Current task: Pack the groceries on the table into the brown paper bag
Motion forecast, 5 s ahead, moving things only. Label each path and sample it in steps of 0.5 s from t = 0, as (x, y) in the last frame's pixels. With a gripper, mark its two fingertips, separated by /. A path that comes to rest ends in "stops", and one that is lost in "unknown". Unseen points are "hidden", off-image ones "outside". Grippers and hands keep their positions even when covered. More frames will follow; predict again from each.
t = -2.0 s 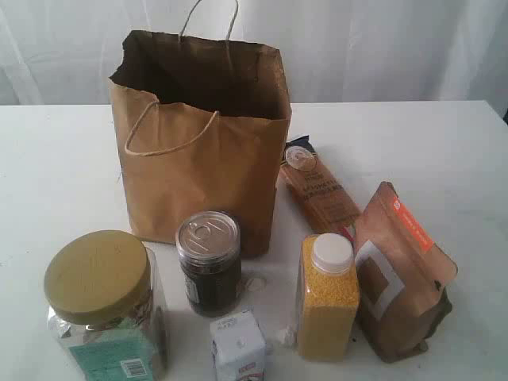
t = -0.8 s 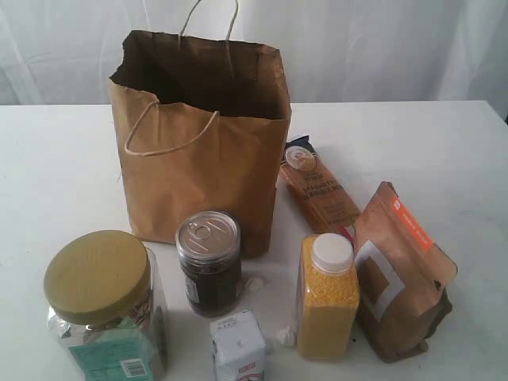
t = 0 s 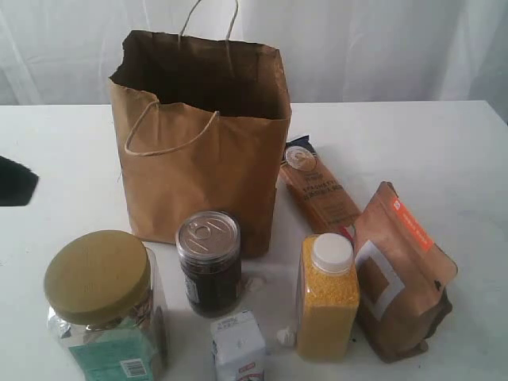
clear jar with gold lid: (106, 310) (106, 310) (106, 310) (106, 310) (106, 310) (106, 310) (106, 310) (106, 310) (105, 312) (105, 316) (98, 294)
robot's left gripper: outside (15, 207)/(106, 199) (8, 207)/(101, 194) (11, 212)/(107, 203) (37, 233)/(138, 239) (61, 196)/(154, 230) (59, 206)/(151, 245) (54, 204)/(146, 245) (73, 226)/(160, 267) (80, 251)/(165, 292) (81, 253)/(165, 293)

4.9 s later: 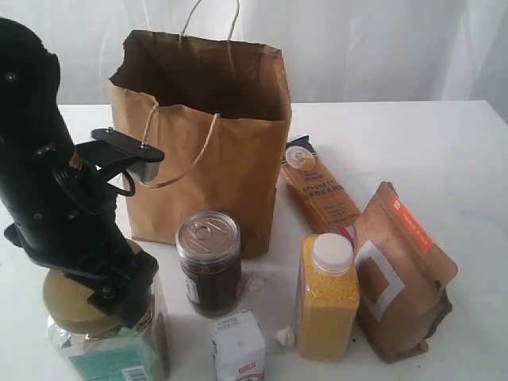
clear jar with gold lid: (106, 317) (63, 202) (30, 77) (66, 31) (123, 17) (170, 30) (193, 54) (197, 71) (187, 91) (175, 93) (169, 82)
brown paper bag with handles: (201, 143) (201, 143) (201, 143) (201, 143) (201, 143) (201, 143) (203, 143) (200, 142) (197, 145) (183, 149) (176, 150)
robot's left gripper: (82, 252)/(166, 291) outside/(89, 162) outside outside outside outside outside outside outside/(238, 20) outside/(231, 29) outside/(214, 16)

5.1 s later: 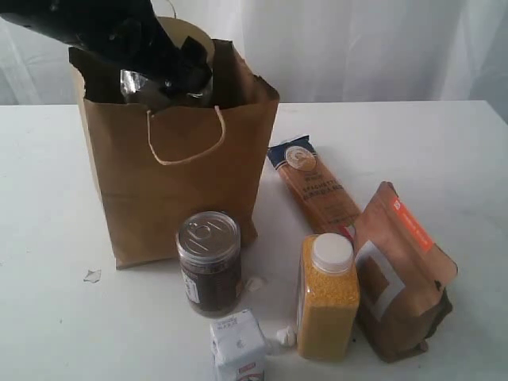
clear jar with gold lid: (167, 79) (161, 88) (157, 94) (155, 96) (153, 98) (151, 96) (148, 89) (151, 88) (159, 90) (160, 90) (160, 94)
robot's left gripper: outside/(210, 2) outside/(202, 6) (100, 8)/(184, 13) (101, 18)/(184, 22) (98, 23)/(183, 23) (93, 21)/(179, 17) (84, 8)/(172, 6) (90, 6)/(178, 2) (100, 12)/(188, 3) (100, 10)/(188, 1) (99, 19)/(187, 11)

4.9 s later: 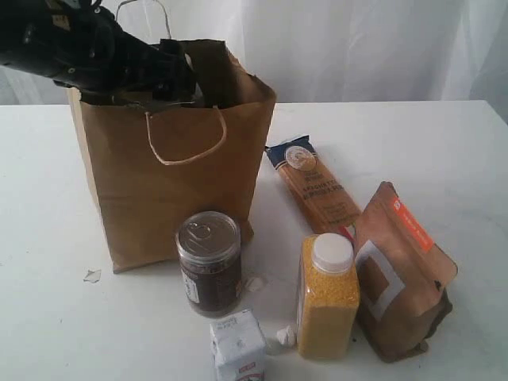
robot's right gripper: outside (420, 12)/(420, 12) (291, 19)/(291, 19) outside (166, 18)/(166, 18) (150, 21)/(150, 21) (160, 57)/(160, 57) (154, 63)/(154, 63) (148, 21)/(148, 21) (148, 48)/(148, 48) (144, 63)/(144, 63)

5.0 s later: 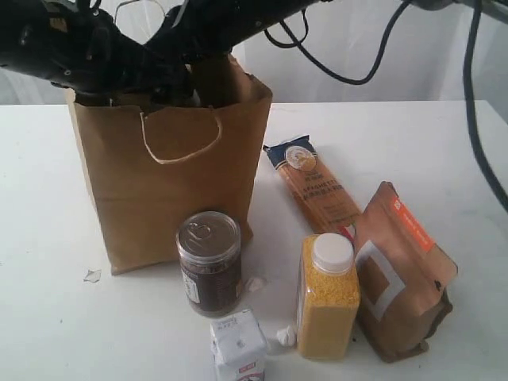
brown paper bag with handles: (168, 152) (158, 153) (147, 153) stops
robot's left gripper: (95, 16)/(184, 8) (88, 3)/outside (88, 5)/(179, 1) outside outside outside outside outside outside outside (162, 56)/(227, 116)
robot's right gripper: (144, 63)/(144, 63) (146, 34)/(146, 34) (145, 56)/(145, 56) (146, 19)/(146, 19) outside outside outside outside outside outside outside

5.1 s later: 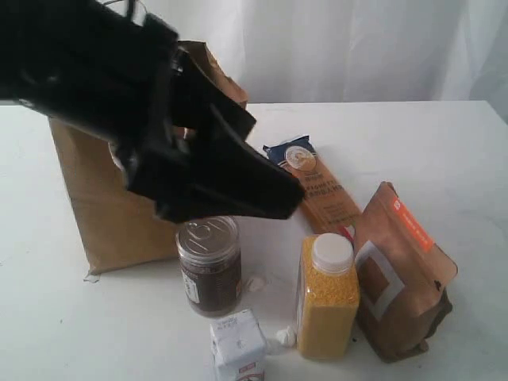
yellow grain bottle with white cap: (327, 298) (327, 298) (327, 298) (328, 298) (330, 298) (329, 298) (320, 288) (322, 216) (255, 108) (178, 42) (144, 32)
small white lump: (286, 337) (286, 337) (286, 337) (286, 337) (286, 337) (286, 337) (273, 331) stops
robot's left gripper: (223, 78)/(304, 142) (281, 141)/(385, 171) (311, 159)/(412, 170) (324, 186)/(434, 204) (334, 213)/(439, 230) (330, 231)/(428, 252) (338, 225)/(400, 246) (322, 120)/(400, 136) outside outside outside

